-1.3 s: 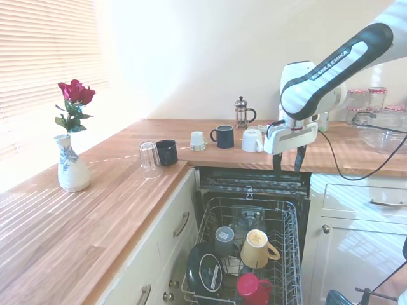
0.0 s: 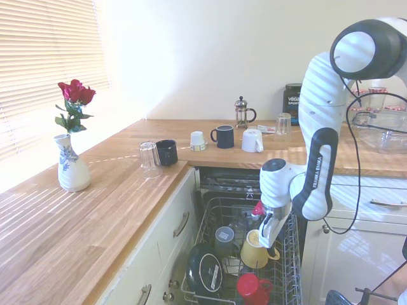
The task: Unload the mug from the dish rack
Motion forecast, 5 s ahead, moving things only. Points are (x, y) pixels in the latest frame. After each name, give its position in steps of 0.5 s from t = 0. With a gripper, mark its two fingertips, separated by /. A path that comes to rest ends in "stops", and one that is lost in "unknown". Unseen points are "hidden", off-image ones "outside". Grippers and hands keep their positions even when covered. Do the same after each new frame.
yellow ribbed mug: (258, 250) (257, 250) (256, 250) (256, 249) (256, 248) (256, 248) (254, 231) (253, 201) (264, 148) (271, 140) (276, 142)
gripper: (281, 239)/(273, 255) (275, 242)/(268, 258) (275, 244)/(268, 260) (272, 248)/(268, 259) (269, 252)/(267, 257) (268, 253)/(267, 254) (265, 235)/(264, 236) (267, 208)/(267, 209) (278, 158)/(277, 159) (283, 150)/(283, 150) (293, 153)/(292, 154)

